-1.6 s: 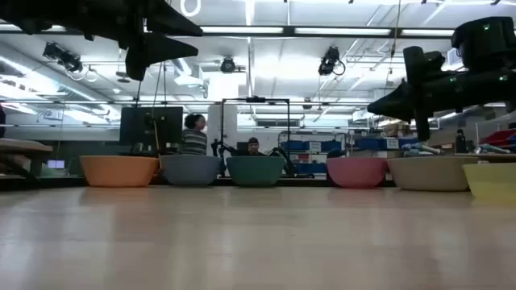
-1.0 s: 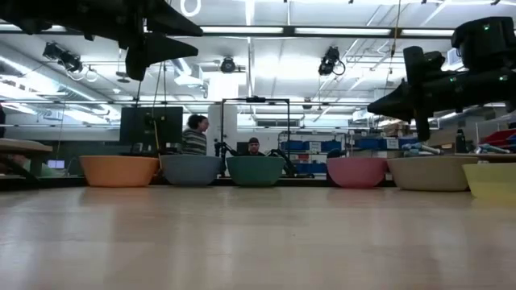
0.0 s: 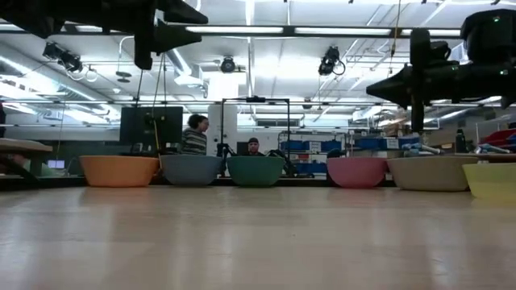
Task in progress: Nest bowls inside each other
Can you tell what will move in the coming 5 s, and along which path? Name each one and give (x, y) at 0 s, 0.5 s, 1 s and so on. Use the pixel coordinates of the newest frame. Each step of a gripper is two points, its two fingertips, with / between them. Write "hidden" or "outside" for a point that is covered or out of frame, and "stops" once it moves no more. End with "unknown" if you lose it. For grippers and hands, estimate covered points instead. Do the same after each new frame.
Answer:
beige bowl: (432, 173) (432, 173) (432, 173) (432, 173) (432, 173) (432, 173) (405, 167) (358, 162) (311, 162) (283, 165) (285, 171)
robot's left gripper: (204, 38)/(210, 21) (228, 63)/(231, 46) (277, 92)/(281, 78) (261, 79)/(265, 65) (253, 76)/(256, 63) (248, 83)/(252, 70) (222, 77)/(226, 68) (143, 102)/(151, 99) (127, 106)/(135, 105) (110, 104)/(118, 103) (104, 114)/(113, 115)
robot's right gripper: (365, 88)/(365, 89) (364, 51)/(364, 52) (382, 111)/(382, 111) (407, 157)/(407, 157) (395, 146)/(400, 146) (405, 162)/(412, 162) (392, 167)/(392, 167) (333, 121)/(333, 121) (263, 151)/(263, 151) (249, 142)/(260, 159) (241, 21)/(249, 54)

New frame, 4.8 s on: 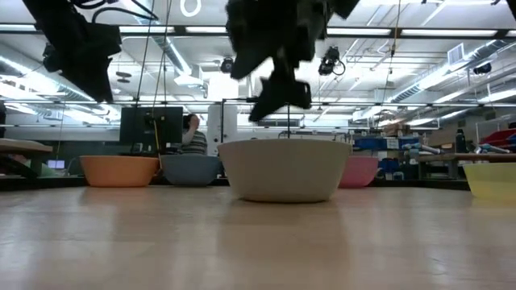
beige bowl: (285, 171) (285, 171) (285, 171) (285, 171) (285, 171) (285, 171) (285, 171) (285, 171) (285, 171) (373, 170) (428, 169)
orange bowl: (119, 171) (119, 171) (119, 171) (119, 171) (119, 171) (119, 171) (120, 171) (126, 160) (197, 104) (250, 105) (321, 89)
robot's left gripper: (102, 104)/(111, 104) (123, 113)/(134, 112) (122, 143)/(134, 144) (131, 138)/(138, 140) (123, 148)/(129, 152) (127, 162)/(131, 166) (131, 168)/(131, 168) (130, 151)/(130, 151) (203, 84)/(203, 83) (257, 91)/(257, 90) (325, 54)/(325, 53)
robot's right gripper: (234, 81)/(249, 118) outside outside outside outside outside outside outside stops

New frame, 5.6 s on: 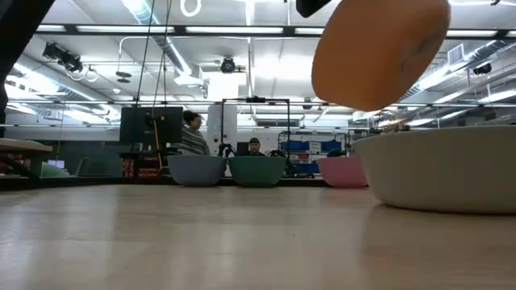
beige bowl: (452, 169) (388, 170) (325, 170) (272, 171) (263, 171) stops
orange bowl: (381, 43) (344, 77) (307, 111) (272, 134) (262, 135) (263, 161) stops
robot's left gripper: outside (419, 15)/(419, 13) (334, 101)/(335, 100) (280, 119)/(280, 119) (264, 122)/(264, 122) (258, 96)/(259, 94) (226, 102)/(227, 108) (210, 109)/(216, 110) (190, 138)/(196, 141) (192, 158)/(197, 163) (194, 169)/(195, 169)

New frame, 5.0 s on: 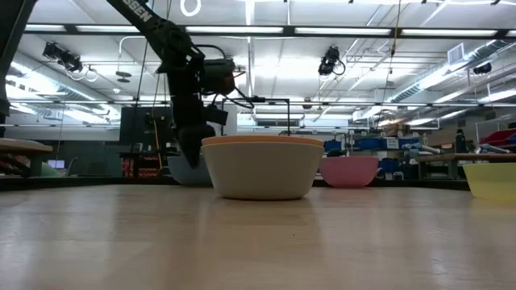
blue-grey bowl: (197, 170) (197, 170) (197, 170) (197, 170) (200, 163) (204, 151) (215, 139) (235, 127) (253, 122) (259, 144) (261, 152)
robot's left gripper: (194, 169)/(195, 169) (206, 138)/(206, 138) (197, 136)/(198, 139) (195, 147)/(197, 148) (195, 167)/(196, 168) (193, 165)/(193, 165) (219, 106)/(219, 106) (246, 60)/(246, 60) (246, 111)/(245, 110) (261, 89)/(259, 86) (254, 121)/(255, 124)

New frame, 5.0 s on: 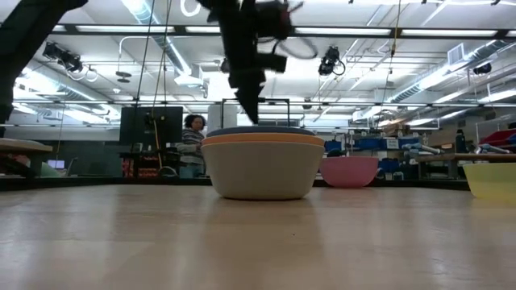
green bowl: hidden hidden hidden hidden hidden (265, 131) (275, 84) (257, 126) (264, 126) stops
robot's left gripper: (254, 121)/(255, 124) (244, 145)/(244, 145) (249, 155)/(248, 157) (254, 157)/(253, 160) (250, 168)/(250, 168) (256, 125)/(256, 125) (256, 68)/(256, 68) (238, 118)/(237, 118) (268, 104)/(263, 99) (265, 99)/(258, 90) (261, 100)/(257, 92)
robot's right gripper: outside outside outside outside outside outside outside outside outside outside outside/(379, 0)

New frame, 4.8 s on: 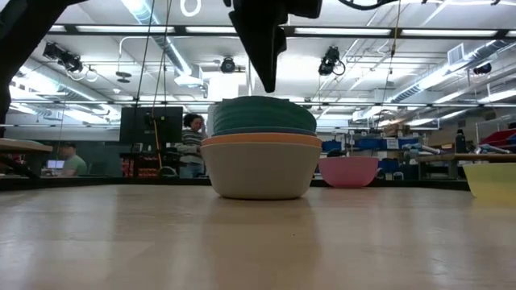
pink bowl: (348, 172) (348, 172) (348, 172) (348, 172) (348, 172) (348, 172) (350, 172) (321, 131) (288, 94) (273, 107) (270, 111)
robot's left gripper: (269, 89)/(265, 79) (262, 81)/(258, 73) (237, 25)/(243, 22) outside outside outside outside outside outside outside (159, 1)/outside
robot's right gripper: outside outside/(380, 2) (375, 63)/(379, 68) (352, 129)/(357, 131) (342, 143)/(348, 144) (342, 159)/(348, 160) (343, 164)/(345, 165) (314, 126)/(314, 126) (288, 62)/(288, 62) (269, 96)/(268, 98) (315, 47)/(311, 60)

